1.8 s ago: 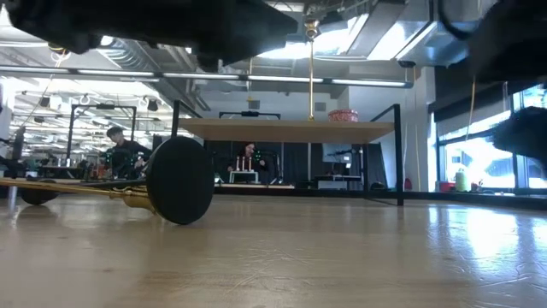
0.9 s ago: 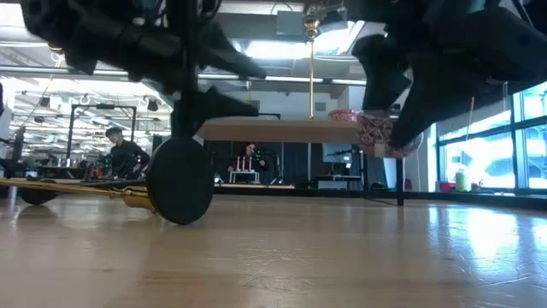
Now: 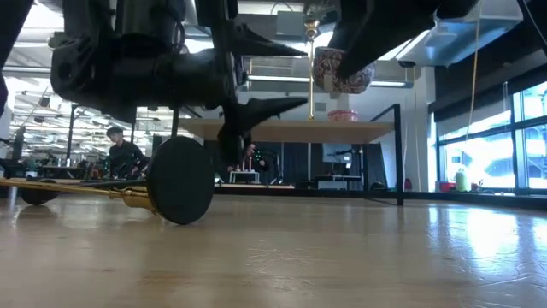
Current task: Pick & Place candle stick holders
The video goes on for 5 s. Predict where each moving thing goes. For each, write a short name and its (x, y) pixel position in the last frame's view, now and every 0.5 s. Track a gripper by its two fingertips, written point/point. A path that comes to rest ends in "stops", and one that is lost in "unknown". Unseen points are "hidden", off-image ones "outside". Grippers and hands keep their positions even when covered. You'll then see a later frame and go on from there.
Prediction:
dark red patterned candle tin: (344, 70) (341, 74) (339, 74) (337, 73) (335, 60) (315, 75) (259, 59) (247, 48) (259, 98) (266, 112) (265, 117)
robot's left gripper: (306, 96)/(305, 54) (321, 84)/(319, 40) (323, 87)/(323, 44) (323, 86)/(323, 53) (324, 70)/(322, 35) (301, 85)/(301, 53) (248, 66)/(253, 43) (239, 54)/(243, 34) (252, 101)/(258, 88) (258, 117)/(264, 105) (249, 128)/(259, 115)
robot's right gripper: (340, 75)/(325, 68) (337, 81)/(322, 71) (332, 85)/(319, 75) (327, 88)/(316, 77) (335, 78)/(322, 63) (360, 41)/(348, 28) (373, 38)/(360, 32) (376, 38)/(362, 34) (387, 40)/(368, 39) stops

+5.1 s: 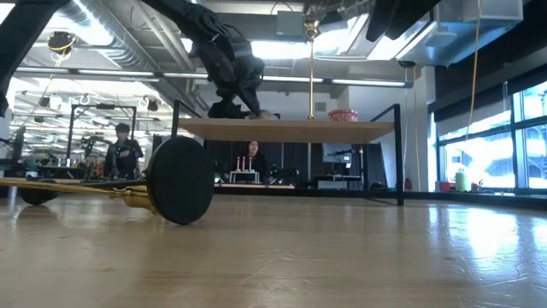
robot's left gripper: (248, 128)/(258, 116) (251, 125)/(260, 113) (244, 98)/(251, 88) (245, 79)/(246, 77) (245, 81)/(245, 81) (252, 105)/(252, 105) (259, 123)/(259, 123) (254, 128)/(254, 128) (254, 130)/(254, 130) (259, 129)/(259, 129) (264, 129)/(264, 129)
robot's right gripper: (389, 39)/(370, 41) (389, 39)/(370, 41) (390, 39)/(371, 41) (388, 38)/(370, 41) (406, 51)/(388, 55) (417, 117)/(416, 117) (411, 126)/(411, 126) (417, 125)/(417, 125) stops

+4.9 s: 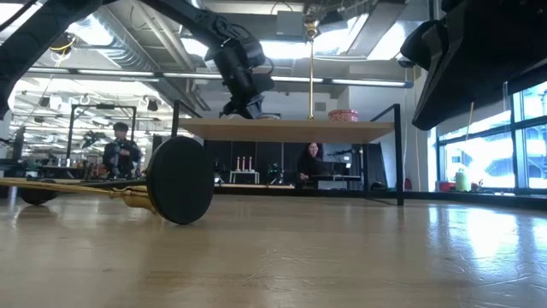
dark red patterned candle tin: (268, 121) (270, 120) (271, 120) (271, 120) (271, 119) (273, 118) (276, 116) stops
robot's left gripper: (263, 129)/(263, 129) (261, 130)/(261, 130) (267, 116)/(267, 116) (271, 115)/(271, 115) (270, 123)/(270, 123) (273, 122)/(273, 122) (272, 125)/(272, 124) (271, 124)/(271, 124) (260, 83)/(260, 83) (240, 56)/(240, 56) (220, 53)/(220, 53)

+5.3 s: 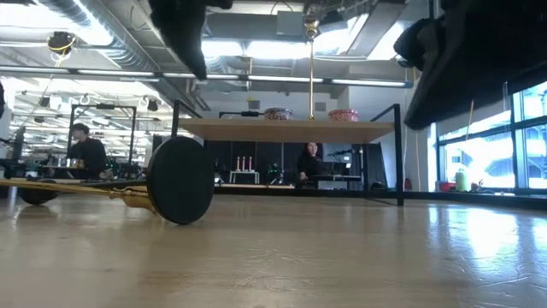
robot's left gripper: (203, 81)/(203, 81) (216, 54)/(216, 54) (214, 45)/(214, 45) (246, 47)/(246, 47) (217, 60)/(218, 60) (210, 62)/(210, 62) (233, 101)/(233, 101) (228, 106)/(228, 106) (204, 122)/(204, 122) (164, 114)/(164, 114) (120, 120)/(120, 120)
robot's right gripper: (412, 125)/(412, 125) (423, 156)/(423, 156) (422, 118)/(421, 118) (409, 109)/(409, 109) (319, 51)/(319, 51) (256, 58)/(256, 58) (253, 42)/(253, 42) (263, 90)/(263, 90) (298, 16)/(298, 16) outside outside

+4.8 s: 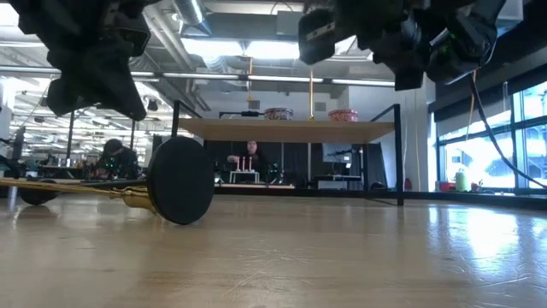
black candlestick holder: (121, 182) (121, 182) (121, 182) (121, 182) (120, 182) (120, 178) (126, 157) (148, 99) (162, 70) (170, 61) (172, 58)
gold candlestick holder: (79, 192) (79, 192) (79, 192) (79, 192) (78, 192) (81, 192) (91, 192) (101, 193) (112, 195) (124, 197) (135, 201)
robot's left gripper: (142, 118)/(142, 118) (64, 136)/(64, 136) (72, 141)/(71, 141) (79, 163)/(63, 164) (80, 197)/(62, 204) (78, 202)/(76, 202) (92, 183)/(91, 183) (124, 129)/(124, 129) (141, 107)/(141, 107) (153, 95)/(152, 95) (154, 93)/(153, 93)

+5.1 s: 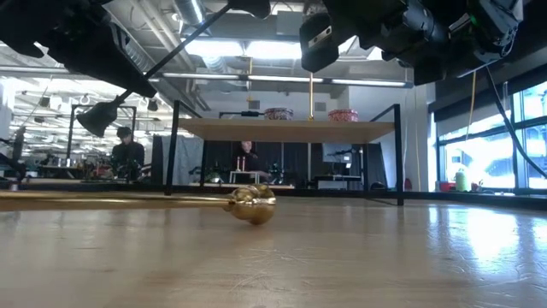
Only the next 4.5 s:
black candlestick holder: (173, 58) (164, 43) (156, 28) (156, 17) (190, 23) (221, 28) (242, 32) (260, 35) (267, 36) (273, 37)
gold candlestick holder: (137, 202) (118, 202) (100, 202) (85, 202) stops
robot's left gripper: (154, 93)/(153, 93) (154, 93)/(153, 93) (153, 94)/(152, 94) (142, 36)/(141, 36) (114, 80)/(113, 81) (167, 51)/(166, 51) (188, 60)/(187, 60) (209, 63)/(208, 64) (219, 59)/(218, 59) (231, 19)/(225, 24)
robot's right gripper: outside outside outside outside outside/(278, 17) outside/(259, 36) outside/(259, 36) (273, 4)/(261, 44) (271, 19)/(264, 46) (266, 49)/(265, 52)

